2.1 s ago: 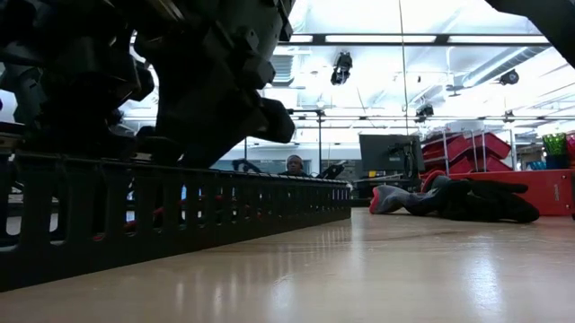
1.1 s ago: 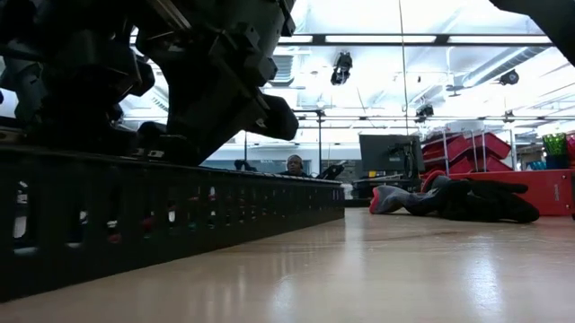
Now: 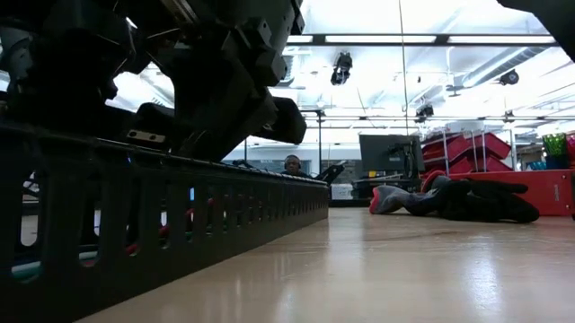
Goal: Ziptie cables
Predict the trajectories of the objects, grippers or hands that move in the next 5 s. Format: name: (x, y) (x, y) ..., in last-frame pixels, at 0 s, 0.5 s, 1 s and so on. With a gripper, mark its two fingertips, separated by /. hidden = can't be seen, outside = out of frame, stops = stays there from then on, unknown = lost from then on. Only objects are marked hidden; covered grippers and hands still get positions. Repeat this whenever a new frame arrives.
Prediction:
black slotted cable tray: (137, 214) (136, 215) (134, 216) (133, 216) (132, 216) (130, 217) (129, 217) (129, 214) (139, 209) (165, 212) (229, 214)
bundle of coloured cables: (144, 236) (144, 239) (144, 240) (144, 241) (144, 242) (144, 247) (139, 248) (133, 236) (130, 226) (157, 240) (217, 237)
black zip tie: hidden hidden hidden hidden hidden hidden hidden hidden (146, 162) (168, 159) (166, 181)
left gripper: (67, 181)/(87, 181) (58, 181)/(78, 181) (53, 181)/(73, 181) (48, 181)/(68, 181) (46, 181)/(65, 181) (43, 180)/(63, 180) (41, 180)/(61, 180) (64, 178)/(81, 177) (107, 171)/(120, 170) (128, 169)/(140, 166) (138, 143)/(147, 137)
right gripper: (181, 183)/(195, 183) (181, 183)/(196, 183) (183, 183)/(198, 183) (185, 183)/(200, 183) (185, 183)/(201, 183) (185, 181)/(200, 181) (179, 181)/(195, 181) (173, 181)/(188, 181) (181, 175)/(195, 177) (193, 168)/(207, 175) (207, 170)/(218, 172)

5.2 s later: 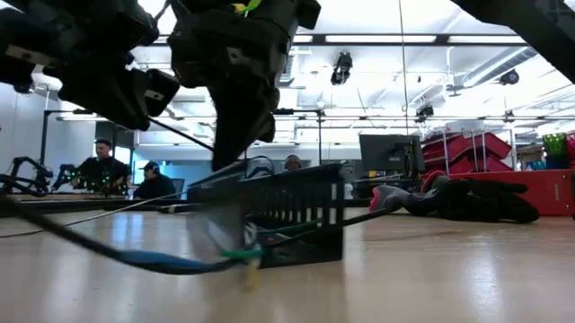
black slotted cable tray: (259, 215) (271, 212) (283, 209) (288, 207) (290, 207) (290, 206) (286, 206) stops
bundle of coloured cables: (243, 235) (278, 230) (314, 225) (329, 223) (330, 223) (334, 221) (330, 221) (325, 222) (324, 223) (323, 223) (319, 224)
black zip tie: (162, 193) (158, 194) (154, 194) (153, 195) (153, 195) (149, 196) (145, 196) (130, 203) (119, 209) (115, 213) (111, 216)
left gripper: (140, 130)/(148, 123) (155, 136)/(163, 129) (169, 142)/(177, 135) (174, 145)/(185, 137) (172, 147)/(188, 136) (169, 153)/(186, 144) (149, 140)/(161, 133) (134, 139)/(145, 132) (136, 165)/(149, 159) (144, 196)/(157, 190) (147, 222)/(159, 216)
right gripper: (213, 171)/(224, 170) (220, 180)/(232, 180) (226, 189)/(241, 189) (230, 193)/(245, 193) (231, 194)/(247, 194) (234, 197)/(251, 197) (227, 198)/(247, 198) (220, 194)/(240, 194) (220, 181)/(238, 181) (223, 164)/(237, 164) (225, 152)/(238, 153)

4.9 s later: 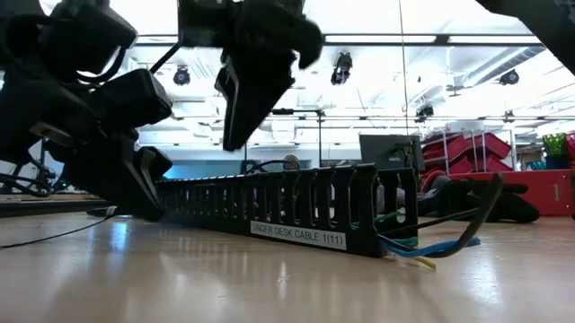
black slotted cable tray: (285, 208) (284, 210) (283, 213) (282, 215) (279, 212) (271, 209) (262, 207) (259, 207) stops
bundle of coloured cables: (322, 223) (309, 228) (296, 234) (289, 237) (308, 232) (317, 222) (312, 212) (310, 216) (314, 220) stops
black zip tie: (112, 215) (105, 218) (99, 220) (96, 220) (92, 220) (88, 219) (82, 217) (75, 214) (73, 208) (79, 206) (79, 206)
left gripper: (151, 221)/(164, 214) (131, 229)/(143, 222) (117, 234)/(129, 228) (113, 235)/(124, 229) (102, 236)/(113, 230) (64, 241)/(76, 235) (11, 247)/(25, 241) (7, 239)/(25, 234) (24, 211)/(52, 207) (66, 168)/(96, 159) (72, 157)/(99, 146)
right gripper: (226, 150)/(237, 150) (224, 162)/(239, 164) (220, 166)/(239, 171) (216, 167)/(238, 171) (235, 201)/(252, 190) (247, 220)/(262, 202) (249, 219)/(264, 202) (249, 210)/(267, 195) (250, 178)/(270, 175) (259, 128)/(281, 144) (259, 124)/(281, 139)

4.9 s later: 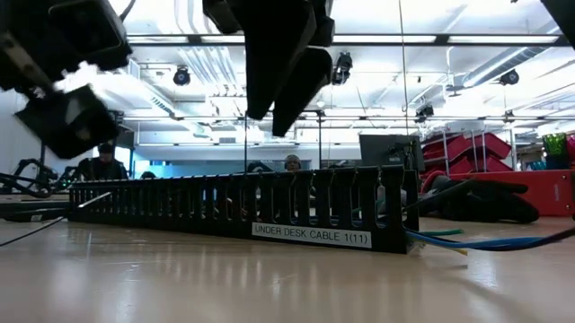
left gripper: (61, 159)/(90, 148) (118, 148)/(137, 137) (175, 138)/(185, 126) (202, 134)/(208, 123) (209, 136)/(216, 126) (215, 136)/(221, 127) (218, 135)/(224, 126) (222, 133)/(227, 125) (229, 141)/(235, 134) (240, 155)/(245, 149) (250, 164)/(254, 154)
right gripper: (255, 119)/(279, 136) (274, 141)/(291, 151) (293, 163)/(304, 165) (301, 179)/(311, 177) (301, 189)/(314, 189) (303, 196)/(318, 196) (308, 197)/(323, 197) (313, 199)/(327, 199) (322, 188)/(333, 187) (334, 170)/(341, 167) (336, 153)/(341, 150)

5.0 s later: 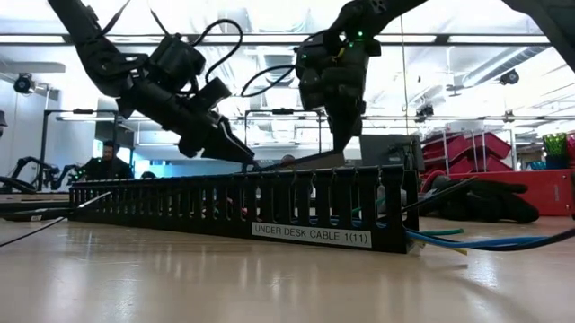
long black tray cover: (283, 170) (262, 163) (234, 160) (205, 143) (177, 126) (155, 109) (164, 96) (175, 101) (244, 70) (337, 13) (372, 14)
left gripper: (250, 164)/(254, 154) (225, 179)/(244, 167) (196, 172)/(214, 160) (193, 151)/(211, 136) (191, 129)/(207, 112) (190, 109)/(207, 89) (195, 100)/(213, 79) (199, 108)/(216, 86) (199, 107)/(226, 102) (172, 83)/(190, 72) (186, 105)/(226, 113)
right gripper: (336, 153)/(341, 150) (329, 140)/(335, 135) (315, 132)/(322, 127) (291, 118)/(290, 110) (266, 104)/(258, 92) (241, 97)/(229, 77) (235, 98)/(236, 71) (236, 100)/(239, 75) (284, 68)/(285, 51) (383, 12)/(382, 0) (408, 19)/(401, 1)

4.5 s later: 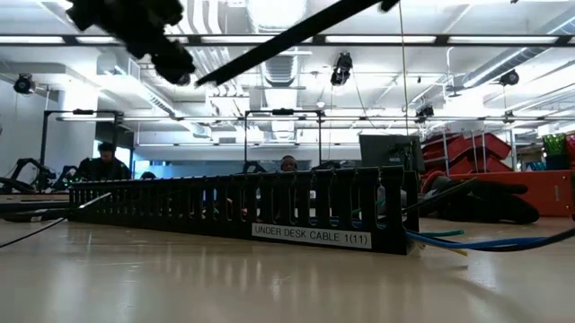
black slotted cable tray: (257, 206) (257, 206) (257, 206) (261, 207) (243, 204) (197, 202) (195, 205) stops
bundle of coloured cables: (314, 220) (314, 220) (314, 220) (320, 221) (293, 215) (247, 211) (244, 215) stops
black zip tie: (79, 206) (79, 206) (79, 206) (83, 207) (107, 213) (111, 219) (60, 216) (52, 216) (44, 215) stops
long black tray cover: (337, 13) (372, 14) (406, 15) (413, 20) (413, 21) (412, 22) (404, 27) (400, 29) (397, 31) (394, 30) (392, 26)
left gripper: (172, 83)/(190, 72) (186, 105)/(226, 113) (200, 128)/(261, 154) (203, 197)/(256, 190) (227, 217)/(246, 206) (222, 215)/(238, 206) (179, 202)/(212, 186) (218, 135)/(261, 119) (257, 67)/(309, 52) (291, 52)/(336, 39) (322, 71)/(347, 61)
right gripper: (383, 12)/(382, 0) (408, 19)/(401, 1) (433, 26)/(421, 2) (441, 30)/(426, 3) (442, 31)/(426, 4) (441, 32)/(425, 4) (438, 36)/(427, 7) (450, 39)/(440, 6) (462, 41)/(453, 6) (466, 40)/(458, 4) (465, 36)/(457, 1)

